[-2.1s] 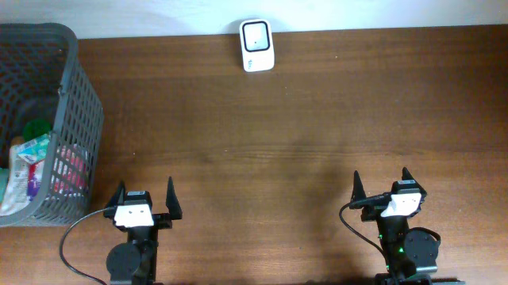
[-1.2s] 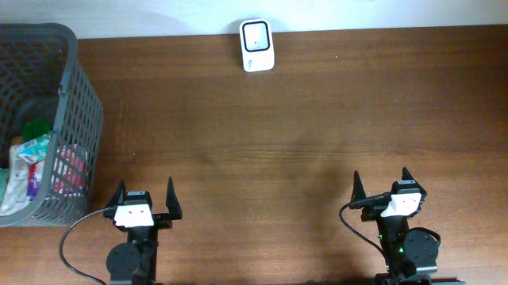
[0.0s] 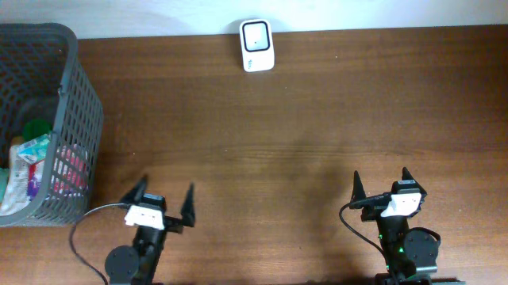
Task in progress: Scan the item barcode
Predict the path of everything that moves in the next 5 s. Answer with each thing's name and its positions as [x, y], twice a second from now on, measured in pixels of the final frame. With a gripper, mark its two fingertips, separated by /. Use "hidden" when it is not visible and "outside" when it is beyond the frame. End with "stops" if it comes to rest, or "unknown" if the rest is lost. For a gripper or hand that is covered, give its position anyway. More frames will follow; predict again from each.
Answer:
small teal tissue pack: [34, 149] [34, 149] [34, 149] hidden hidden [34, 149] [35, 150] [36, 150] [18, 120] [58, 97] [192, 95]
robot's left gripper: [146, 175]/[189, 183] [127, 179]/[185, 199] [125, 112]/[183, 141] [143, 88]/[189, 106] [4, 96]/[49, 66] outside/[22, 101] [22, 176]/[33, 136] [37, 156]/[38, 149] outside [44, 78]/[44, 75] [202, 71]/[205, 70]

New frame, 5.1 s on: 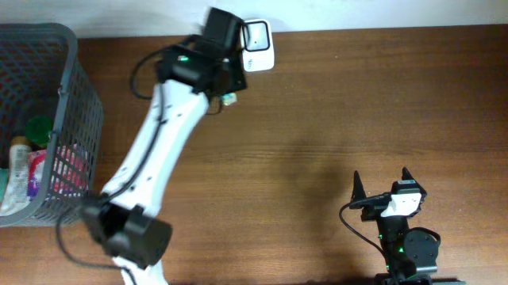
small teal tissue pack: [228, 95] [262, 104] [271, 106] stops
red and purple packet: [57, 172] [57, 172] [57, 172] [57, 172] [56, 172] [55, 173] [72, 153] [110, 107] [148, 61] [199, 87] [234, 116]
robot's left gripper: [225, 79]/[227, 79] [255, 101]/[271, 100] [174, 65]/[220, 62] outside/[4, 111] [40, 164]/[56, 143] [65, 168]/[80, 151] [64, 154]/[64, 154] outside [107, 36]/[107, 36] [223, 80]/[223, 80] [245, 107]/[245, 107]

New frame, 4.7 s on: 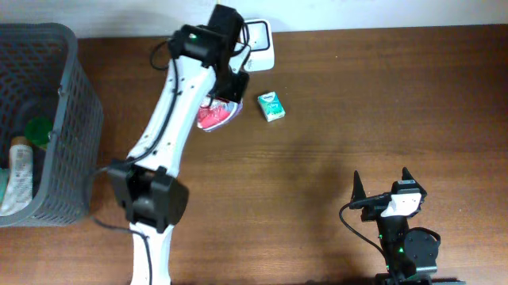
red and purple packet: [218, 108] [241, 120] stops
white tube with gold cap: [19, 176] [19, 176] [19, 176] [19, 176] [19, 176] [19, 176] hidden hidden hidden hidden [17, 118]
robot's left gripper: [231, 94]/[231, 94] [254, 114]/[263, 118] [223, 60]/[263, 74] [75, 36]/[132, 23] outside/[10, 82] outside/[8, 112] [5, 171]/[29, 148] [17, 183]/[53, 171] [11, 196]/[47, 187] [31, 193]/[32, 193] [2, 123]/[3, 122]

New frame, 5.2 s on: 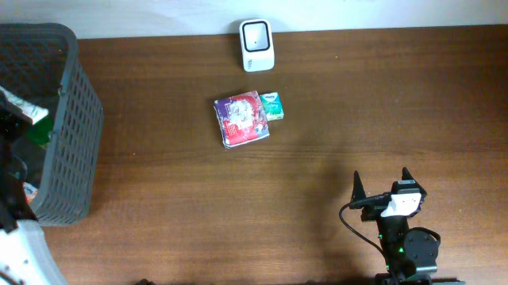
small teal tissue pack: [271, 106] [271, 106] [271, 106] [277, 107] [284, 108] [298, 110] stops
red and purple packet: [241, 120] [241, 120] [241, 120] [246, 120] [251, 120] [263, 123] [268, 123] stops
white tube with gold cap: [11, 100] [101, 92] [199, 104] [213, 112] [220, 119] [226, 125] [229, 127] [224, 129] stops
robot's left gripper: outside/[1, 97] [175, 88]/[177, 88] [208, 116]/[209, 116] [206, 131]/[207, 131] [222, 131]/[223, 131] [232, 139]/[233, 139] [233, 139]/[236, 139] [217, 102]/[250, 100] [96, 62]/[142, 48] [12, 100]/[62, 70] outside/[20, 147]

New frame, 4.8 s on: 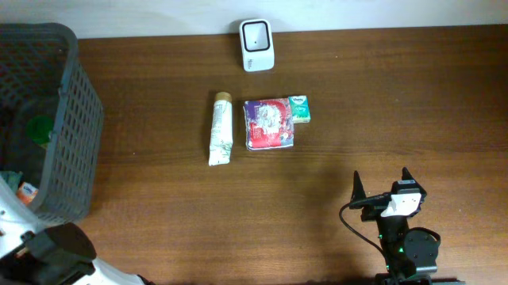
small orange tissue pack: [25, 196] hidden hidden hidden hidden [27, 138] [123, 100] [206, 104] [234, 109] stops
mint green wipes pack: [3, 192] hidden hidden hidden hidden [15, 184] [15, 184] [15, 184] [15, 184] [15, 184] hidden
robot's left gripper: outside/[1, 127] [18, 202]/[44, 173] [24, 205]/[49, 176] [26, 207]/[49, 182] [38, 193]/[38, 193] [20, 146]/[20, 146] [111, 87]/[111, 87] [225, 93]/[225, 93] [232, 100]/[255, 99] [140, 87]/[168, 79] outside/[21, 99]

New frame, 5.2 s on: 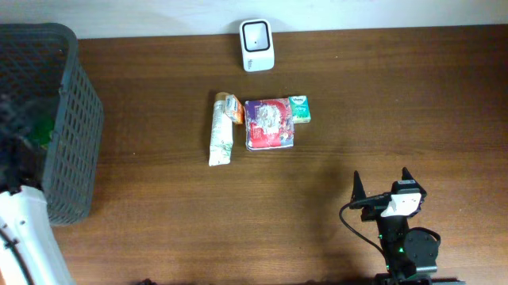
mint green wipes pack: hidden [15, 184] [15, 184] hidden hidden [16, 118] [94, 87] [225, 103] [237, 115] stops
robot's left gripper: outside/[3, 114] outside/[38, 156] outside/[41, 182] [14, 190]/[50, 194] [27, 195]/[27, 195] outside [168, 88]/[169, 88] [235, 115]/[236, 115] [229, 104]/[252, 103] [99, 117]/[149, 102] [50, 93]/[108, 75]

